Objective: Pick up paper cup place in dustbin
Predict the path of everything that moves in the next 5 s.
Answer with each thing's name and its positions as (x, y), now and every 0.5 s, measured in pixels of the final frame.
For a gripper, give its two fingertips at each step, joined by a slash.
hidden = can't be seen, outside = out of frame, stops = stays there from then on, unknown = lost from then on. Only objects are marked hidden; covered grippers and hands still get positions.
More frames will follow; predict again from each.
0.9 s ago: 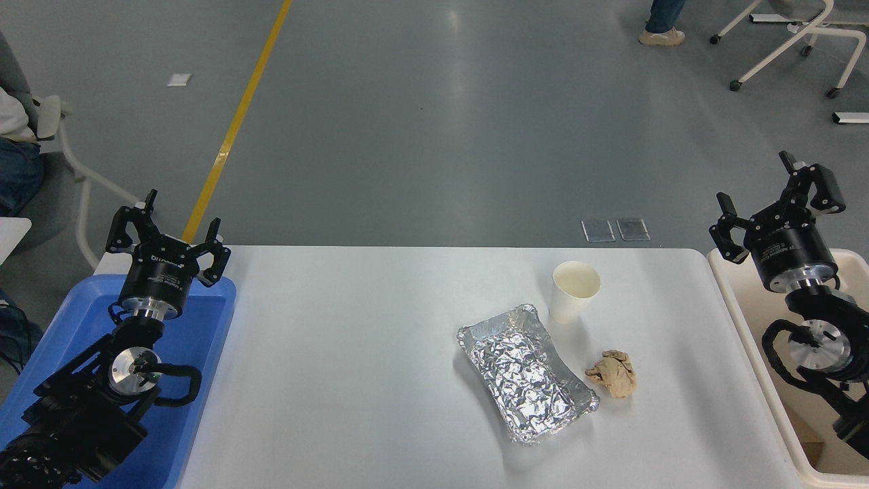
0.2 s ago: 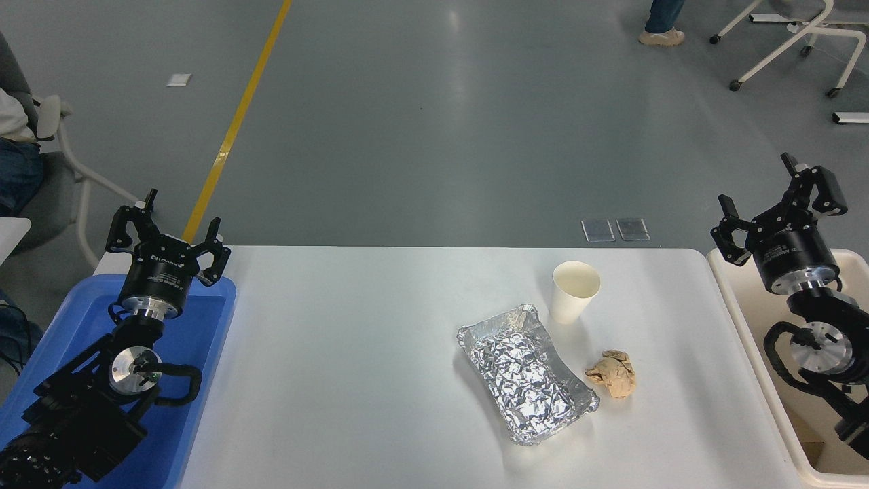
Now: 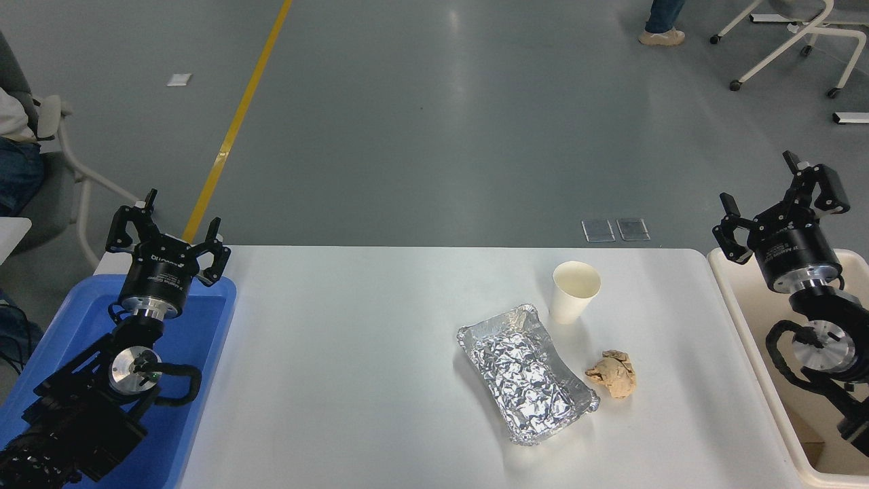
robot's right gripper: (783, 153)/(725, 192) (786, 150)/(727, 189) (753, 137)/(710, 185) (721, 167)/(717, 221) (701, 139)/(737, 182) (618, 169)/(676, 194) (580, 203)/(644, 218) (581, 244)/(639, 257) (586, 270)/(639, 282) (591, 288)/(629, 300) (596, 297)/(596, 297)

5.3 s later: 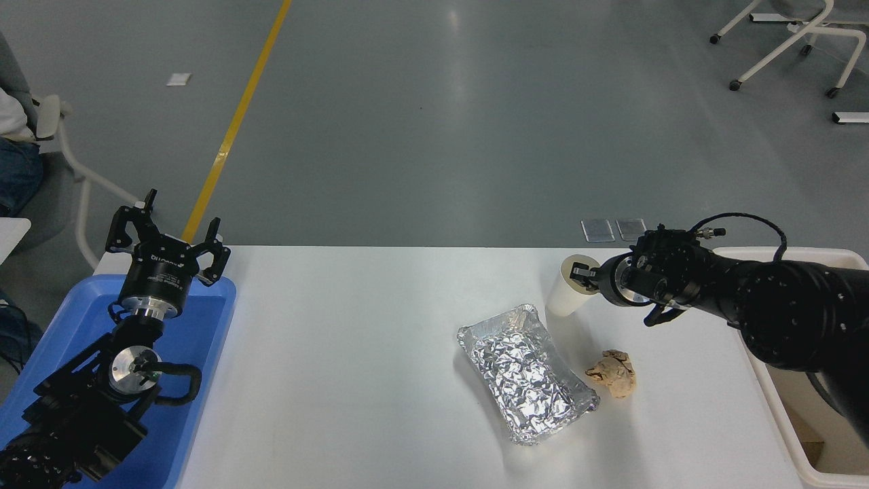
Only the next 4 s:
white paper cup: (572, 284) (611, 185) (679, 123) (765, 97) (857, 155) hidden (839, 390) hidden hidden
robot's right gripper: (598, 277)/(598, 277) (638, 192)/(638, 192) (671, 101)/(671, 101) (814, 95)/(814, 95) outside outside (866, 364)/outside (815, 267)/(850, 315) (672, 147)/(716, 180)

